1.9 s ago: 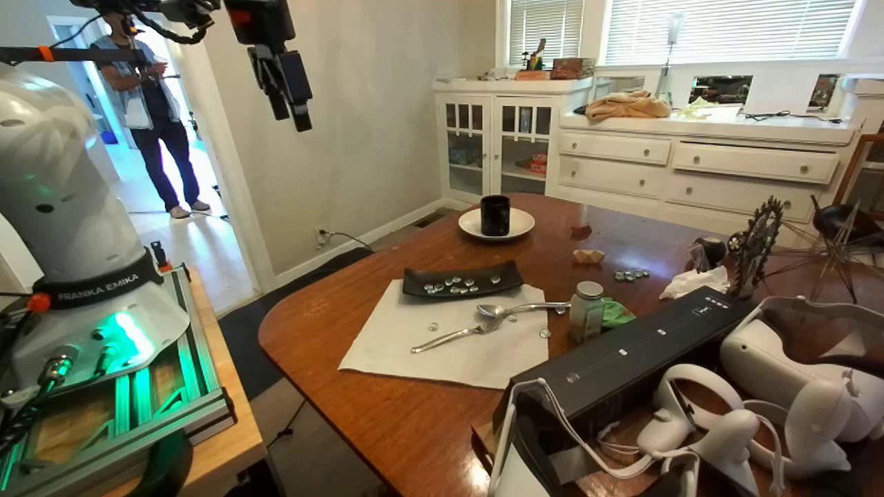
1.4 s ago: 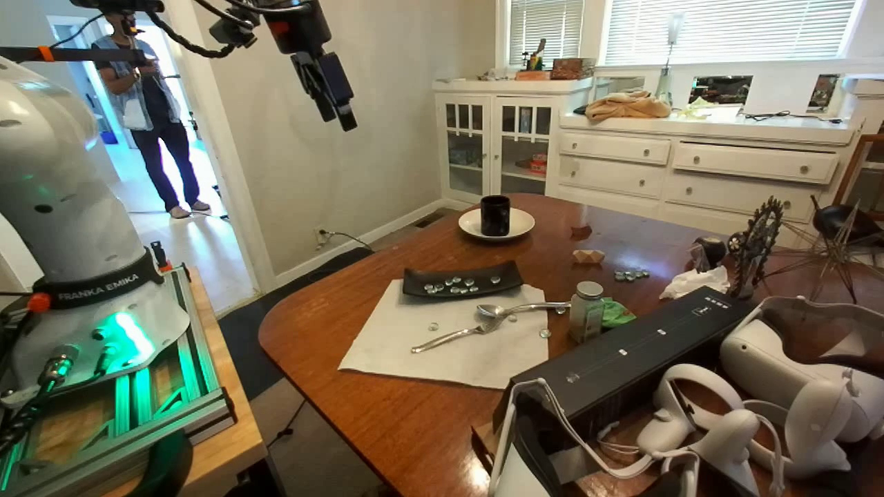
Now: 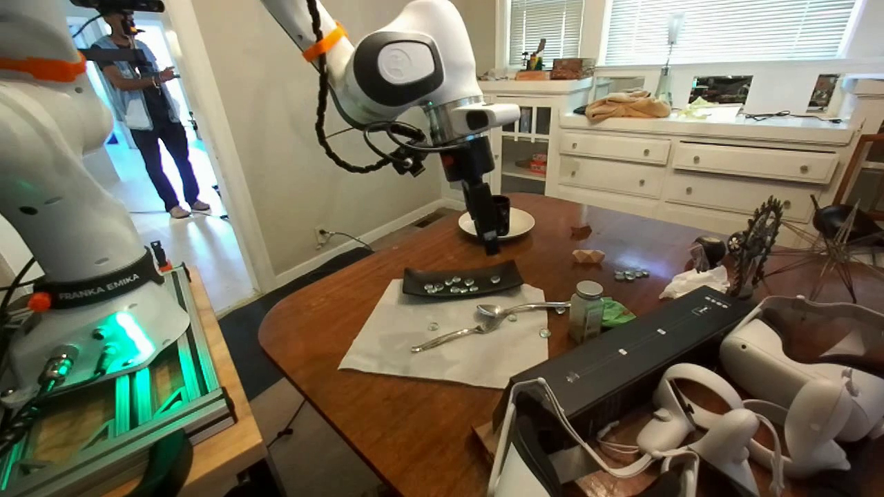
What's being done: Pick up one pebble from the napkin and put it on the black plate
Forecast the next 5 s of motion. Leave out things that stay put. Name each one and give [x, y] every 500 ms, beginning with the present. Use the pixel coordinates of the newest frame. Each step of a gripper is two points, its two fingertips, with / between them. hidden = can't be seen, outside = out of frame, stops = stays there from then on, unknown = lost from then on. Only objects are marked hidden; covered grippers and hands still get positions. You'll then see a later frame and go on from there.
gripper: [494, 253]/[485, 241] [496, 299]/[498, 282] [503, 297]/[504, 278] [524, 315]/[531, 288] [530, 330]/[537, 301] [535, 340]/[542, 312] [541, 352]/[548, 324] [555, 346]/[559, 328] [560, 339]/[562, 328] [561, 338]/[563, 331] [556, 321]/[556, 315]

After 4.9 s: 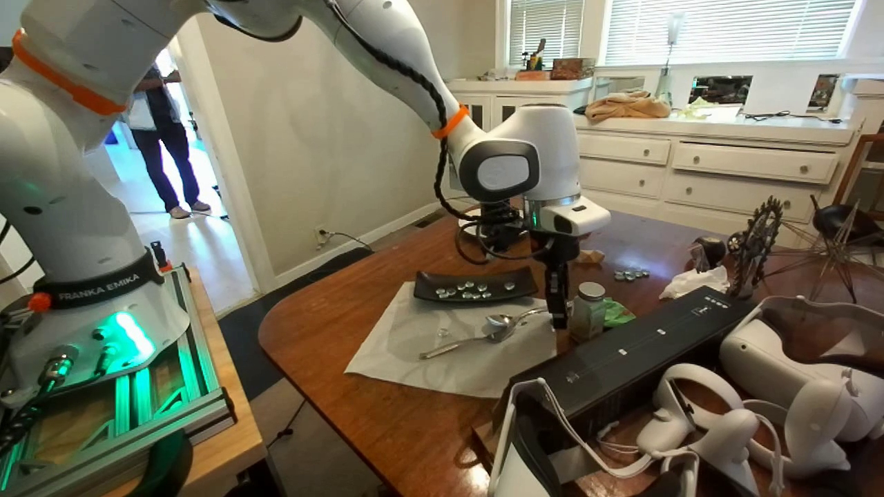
clear glass pebble: [524, 323] [510, 329] [510, 337] stops
silver fork: [464, 342] [447, 347] stops
gripper: [560, 329]/[561, 322] [527, 311]/[526, 305] [506, 303]/[506, 303] [492, 312]/[492, 310] [484, 339]/[486, 322] [486, 362]/[491, 348] [486, 359]/[495, 343] stops

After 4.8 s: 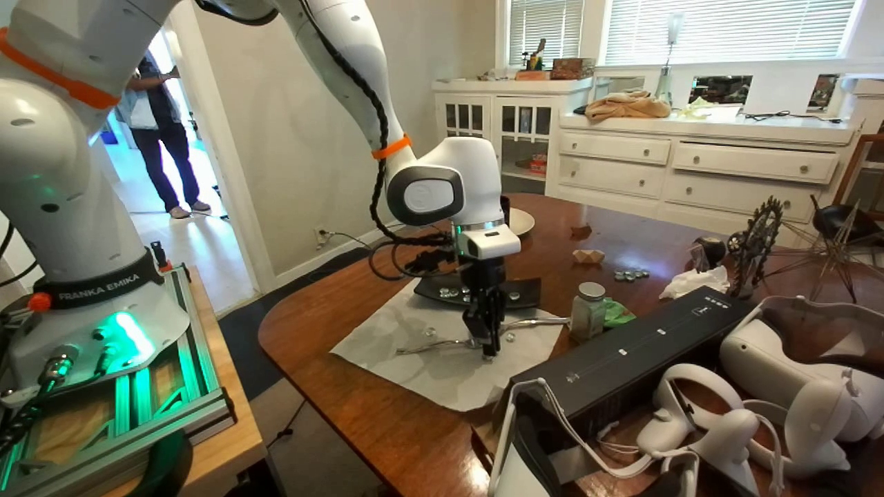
gripper: [490, 355]/[493, 350] [488, 358]/[497, 346] [486, 362]/[502, 346] [490, 360]/[502, 350] [485, 359]/[509, 339] [475, 362]/[504, 339] [467, 363]/[491, 343] [472, 356]/[490, 338] [474, 363]/[491, 345] [481, 363]/[495, 348] [480, 365]/[499, 345]

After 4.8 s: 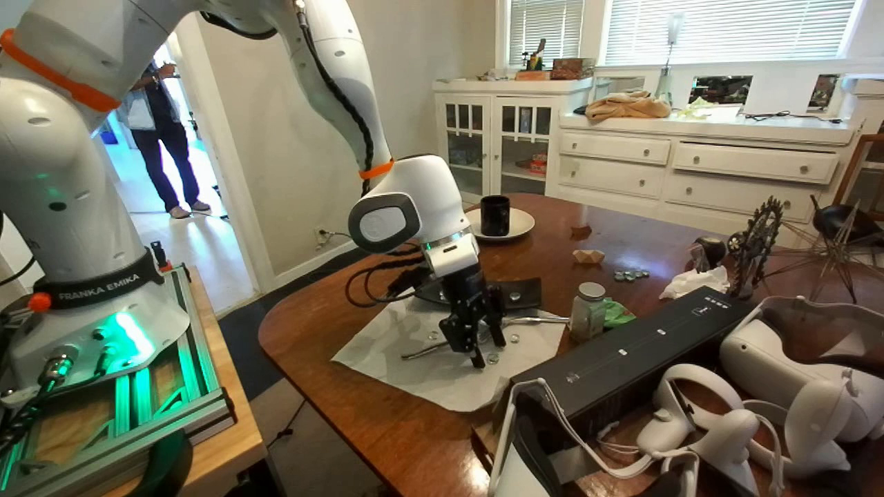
clear glass pebble: [492, 358] [494, 359] [496, 360] [500, 360] [499, 358] [494, 338] [488, 318] [482, 300] [472, 284] [458, 290] [450, 296]
gripper: [480, 365]/[498, 346] [482, 365]/[499, 347] [491, 366]/[503, 352] [498, 361]/[501, 358] [498, 361]/[501, 357] [494, 344]/[497, 341] [488, 319]/[490, 315] [482, 316]/[483, 313] [473, 283]/[474, 279] [461, 295]/[462, 287] [453, 301]/[453, 278]

